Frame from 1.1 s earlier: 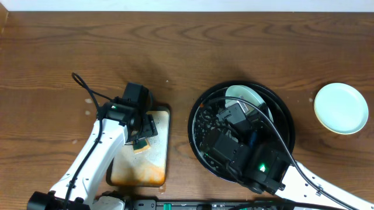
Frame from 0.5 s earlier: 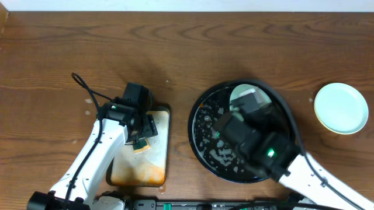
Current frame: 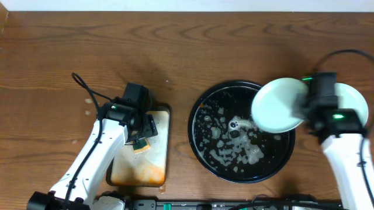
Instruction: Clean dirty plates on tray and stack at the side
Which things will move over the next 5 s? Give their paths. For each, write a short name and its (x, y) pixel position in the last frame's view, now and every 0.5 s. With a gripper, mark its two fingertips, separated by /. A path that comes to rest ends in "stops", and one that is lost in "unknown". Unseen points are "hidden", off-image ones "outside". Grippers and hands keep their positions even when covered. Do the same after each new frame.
pale green plate: (280, 105) (334, 101) (344, 107) stops
robot's left gripper: (128, 137)/(152, 130) (128, 137)/(152, 130) (128, 137)/(152, 130) (128, 137)/(152, 130) (128, 137)/(152, 130) (128, 137)/(152, 130) (128, 137)/(152, 130) (128, 137)/(152, 130) (128, 136)/(151, 129) (101, 105)/(126, 97) (95, 114)/(120, 110)
robot's right gripper: (312, 104)/(312, 104) outside (367, 110)/outside (285, 89)/(305, 100) (233, 116)/(255, 108) (252, 117)/(284, 96) (259, 129)/(292, 115) (255, 128)/(286, 116) stops

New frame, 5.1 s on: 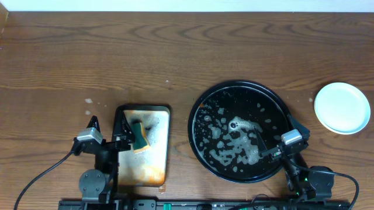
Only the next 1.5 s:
robot's left gripper: (96, 116)/(120, 111) (102, 122)/(126, 117) stops

